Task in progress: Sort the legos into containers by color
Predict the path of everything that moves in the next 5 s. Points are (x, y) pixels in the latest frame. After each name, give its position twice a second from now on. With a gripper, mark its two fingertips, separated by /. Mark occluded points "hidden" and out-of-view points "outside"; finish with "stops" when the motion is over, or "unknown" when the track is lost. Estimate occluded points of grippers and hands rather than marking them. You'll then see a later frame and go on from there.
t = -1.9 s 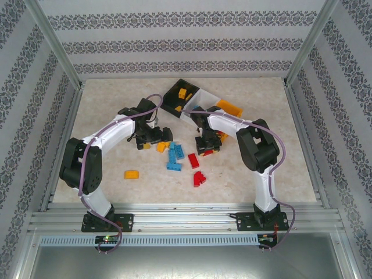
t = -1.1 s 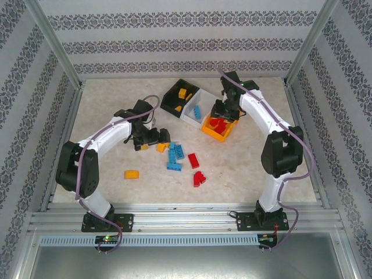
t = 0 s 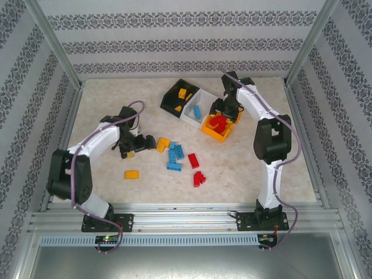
small yellow lego brick: (161, 147) (161, 148) (162, 131) (162, 115) (166, 101) (179, 98) stops
red lego brick: (194, 160) (194, 160) (194, 160) (194, 160) (194, 160) (194, 160) (194, 161) (195, 160) (205, 144) (215, 132) (226, 121)
robot's left gripper: (134, 156)/(153, 150) (149, 148)/(163, 147) (156, 148)/(165, 148) (156, 145)/(162, 145) (166, 99)/(170, 96) (170, 100)/(178, 91) (157, 107)/(169, 100) (144, 141)/(157, 135) (137, 152)/(154, 145) (152, 144)/(163, 128) (158, 148)/(165, 130)
robot's right gripper: (214, 116)/(226, 121) (219, 121)/(232, 126) (219, 126)/(232, 132) (218, 126)/(231, 131) (217, 137)/(231, 142) (210, 156)/(225, 159) (190, 155)/(203, 154) (192, 163)/(201, 160) (200, 146)/(207, 145) (227, 111)/(233, 114) (224, 113)/(235, 118)

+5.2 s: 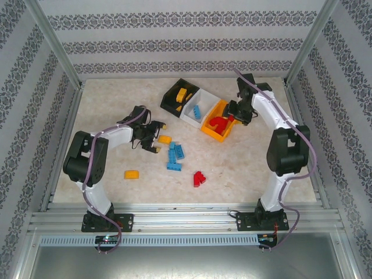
yellow lego brick: (164, 139) (166, 138) (167, 135) (170, 100) (179, 103) (177, 103) stops
yellow lego brick: (131, 174) (131, 174) (131, 174) (131, 174) (131, 174) (131, 174) (131, 174) (131, 174) (131, 170) (131, 166) (155, 118)
robot's left gripper: (160, 147)/(165, 130) (165, 142)/(167, 133) (166, 139)/(167, 133) (168, 103)/(169, 97) (171, 95)/(174, 84) (149, 112)/(161, 103) (119, 148)/(131, 136) (107, 148)/(119, 134) (108, 149)/(119, 135) (106, 146)/(118, 132) (104, 131)/(117, 118)
robot's right gripper: (226, 118)/(237, 123) (223, 134)/(235, 139) (223, 135)/(235, 140) (215, 135)/(228, 139) (214, 138)/(227, 142) (200, 139)/(214, 141) (155, 176)/(157, 164) (139, 180)/(139, 167) (132, 181)/(132, 173) (135, 175)/(135, 170) (156, 105)/(159, 101)

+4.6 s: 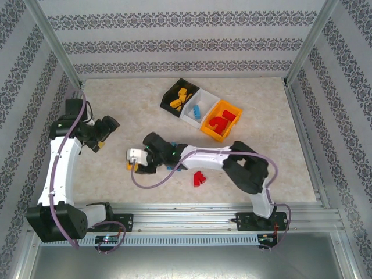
yellow lego brick: (131, 166) (161, 106) (177, 92) (181, 102) stops
red lego brick: (201, 177) (201, 177) (201, 177) (201, 177) (201, 177) (201, 176) (201, 176) (205, 161) (215, 130) (222, 117) (222, 118)
robot's left gripper: (104, 142)/(117, 128) (105, 130)/(119, 118) (110, 125)/(124, 114) (121, 119)/(136, 110) (151, 138)/(168, 135) (151, 144)/(167, 140) (149, 145)/(166, 141) (149, 145)/(166, 141) (153, 141)/(170, 138) (172, 147)/(191, 149) (179, 157)/(197, 161)
robot's right gripper: (135, 168)/(136, 162) (162, 95)/(165, 91) (175, 93)/(179, 91) (177, 90)/(185, 87) (196, 117)/(204, 115) (201, 177)/(208, 172) (202, 179)/(209, 175) (206, 174)/(209, 172) (220, 126)/(224, 126) (221, 118)/(226, 119) (221, 116)/(229, 117)

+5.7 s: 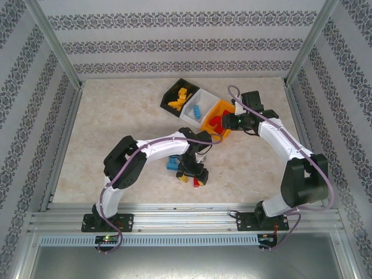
red sloped lego brick: (196, 181) (194, 174) (196, 138) (211, 117) (218, 111) (221, 114) hidden (221, 115) stops
robot's left gripper: (187, 182)/(201, 185) (192, 183)/(198, 185) (196, 142)/(201, 142) (213, 115)/(217, 113) (220, 107)/(226, 101) (219, 108)/(226, 102) (197, 101)/(209, 97) (147, 133)/(160, 127) (143, 135)/(155, 129) stops
robot's right gripper: (224, 123)/(232, 123) (227, 123)/(235, 123) (233, 124)/(241, 125) (234, 134)/(242, 136) (235, 140)/(243, 142) (234, 138)/(243, 141) (217, 119)/(225, 123) (175, 144)/(183, 143) (174, 153)/(183, 149) (184, 155)/(189, 152) (188, 137)/(192, 136)

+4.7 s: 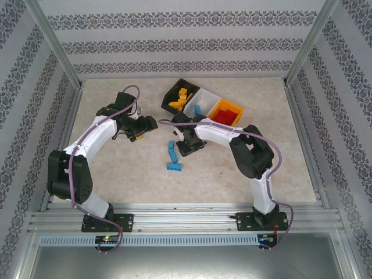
robot's left gripper: (143, 135)/(155, 129) (146, 138)/(160, 132) (158, 151)/(177, 149) (161, 153)/(177, 151) (166, 155)/(180, 153) (167, 158)/(181, 156) (166, 160)/(179, 159) (167, 160)/(179, 158) (169, 161)/(176, 160) stops
robot's right gripper: (185, 153)/(189, 151) (197, 120)/(201, 120) (200, 103)/(206, 104) (201, 101)/(209, 103) (206, 109)/(214, 110) (208, 116)/(216, 117) (208, 120)/(216, 121) (202, 140)/(209, 141) (195, 156)/(203, 156) stops

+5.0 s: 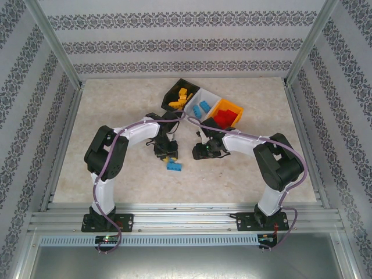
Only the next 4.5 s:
narrow blue lego brick: (171, 158) (175, 146) (185, 123) (196, 112) (203, 108) (205, 106) stops
robot's left gripper: (170, 161)/(174, 160) (175, 148)/(178, 147) (184, 122)/(187, 122) (198, 111)/(201, 109) (201, 107)/(204, 105) (201, 105)/(204, 101) (199, 97)/(205, 89) (182, 96)/(190, 88) (160, 96)/(173, 90) (148, 101)/(162, 95)
robot's right gripper: (195, 157)/(203, 156) (195, 157)/(203, 156) (196, 156)/(204, 156) (203, 157)/(210, 157) (213, 154)/(221, 155) (220, 144)/(228, 146) (214, 148)/(223, 150) (185, 149)/(193, 142) (171, 169)/(171, 159) (172, 171)/(173, 161)

